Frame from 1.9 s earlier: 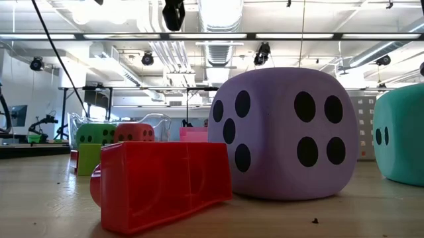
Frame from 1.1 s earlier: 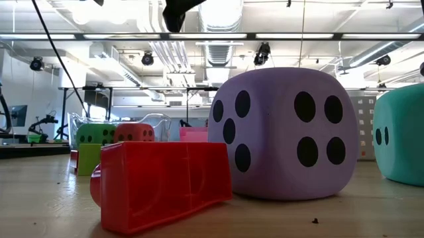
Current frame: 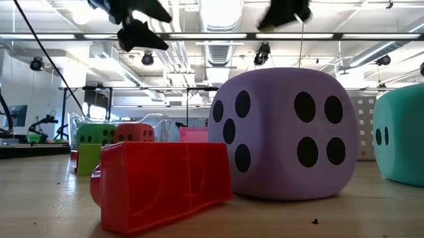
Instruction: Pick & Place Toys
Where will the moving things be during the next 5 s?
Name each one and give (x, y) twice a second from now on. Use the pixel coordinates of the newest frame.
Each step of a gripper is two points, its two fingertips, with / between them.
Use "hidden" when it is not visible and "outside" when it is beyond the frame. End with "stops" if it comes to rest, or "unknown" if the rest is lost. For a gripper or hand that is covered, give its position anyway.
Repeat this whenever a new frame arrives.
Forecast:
grey perforated basket: (326, 128) (326, 128) (326, 128) (326, 128) (326, 128) (326, 128) (325, 128) (322, 127) (316, 127) stops
robot's left gripper: (167, 48)/(170, 22) (152, 65)/(158, 43) (153, 61)/(157, 37) (149, 65)/(153, 42) (148, 66)/(153, 42) (148, 66)/(152, 42) (148, 66)/(153, 42) (148, 66)/(153, 42) (148, 66)/(153, 42) (148, 67)/(152, 45) (148, 71)/(155, 53)
robot's right gripper: (260, 32)/(264, 34) (279, 83)/(285, 85) (291, 114)/(297, 114) (297, 127)/(303, 126) (299, 135)/(303, 134) (300, 137)/(304, 136) (298, 138)/(302, 138) (295, 138)/(299, 139) (293, 138)/(302, 139) (295, 134)/(304, 136) (292, 105)/(302, 110)

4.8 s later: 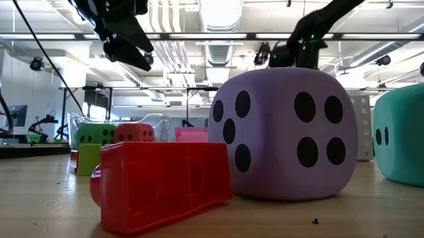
robot's left gripper: (150, 69)/(152, 51) (154, 89)/(164, 77) (169, 115)/(181, 110) (178, 132)/(192, 129) (172, 137)/(189, 134) (173, 144)/(190, 141) (172, 156)/(189, 155) (177, 155)/(185, 155) (186, 124)/(193, 119) (202, 15)/outside outside
robot's right gripper: (296, 119)/(305, 122) (286, 84)/(296, 89) (268, 73)/(276, 80) (252, 69)/(260, 79) (248, 62)/(257, 74) (248, 62)/(256, 74) (248, 63)/(256, 74) (248, 63)/(256, 74) (251, 62)/(254, 70) outside outside

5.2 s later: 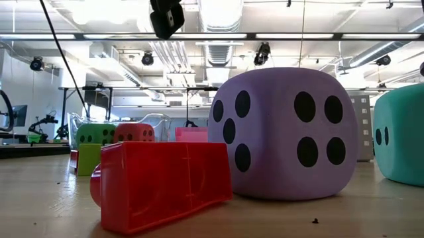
tan wooden block: hidden hidden hidden hidden (284, 43) (313, 78) hidden hidden hidden hidden hidden
robot's left gripper: outside outside outside (167, 6)/outside (151, 43)/(146, 18) (150, 45)/(145, 26) stops
robot's right gripper: outside outside outside outside (276, 46)/(280, 49) (301, 83)/(305, 85) (304, 102)/(309, 103) (294, 112)/(298, 112) (293, 127)/(298, 127) (294, 133)/(299, 133) (294, 133)/(299, 133)

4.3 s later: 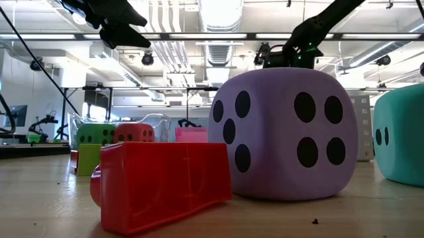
robot's left gripper: (150, 45)/(146, 25) (150, 46)/(146, 25) (150, 46)/(146, 25) (149, 47)/(145, 27) (148, 49)/(150, 31) (139, 78)/(153, 75) (129, 121)/(139, 129) (131, 126)/(139, 132) (131, 132)/(136, 137) (132, 136)/(134, 138) (128, 143)/(128, 143)
robot's right gripper: (294, 132)/(299, 132) (294, 133)/(299, 133) (292, 133)/(302, 133) (291, 133)/(306, 133) (298, 124)/(313, 124) (296, 85)/(309, 90) (281, 60)/(292, 68) (268, 69)/(280, 75) (258, 50)/(271, 59) (254, 39)/(266, 50) (254, 38)/(266, 49)

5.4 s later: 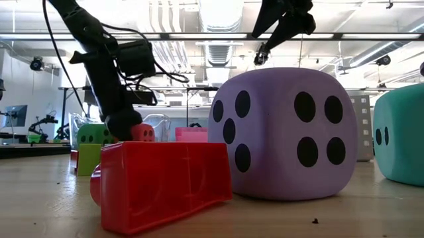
robot's left gripper: (130, 148)/(130, 148) (137, 137)/(137, 137) (145, 133)/(150, 133) (136, 138)/(152, 137) (140, 150)/(157, 153) (145, 155)/(155, 157) (143, 151)/(150, 152) (156, 92)/(157, 83) outside outside outside
robot's right gripper: (255, 38)/(266, 49) (255, 38)/(267, 49) (256, 37)/(267, 48) (256, 37)/(267, 48) (256, 36)/(267, 48) (256, 36)/(267, 48) (256, 36)/(267, 47) (243, 11)/(246, 22) outside outside outside

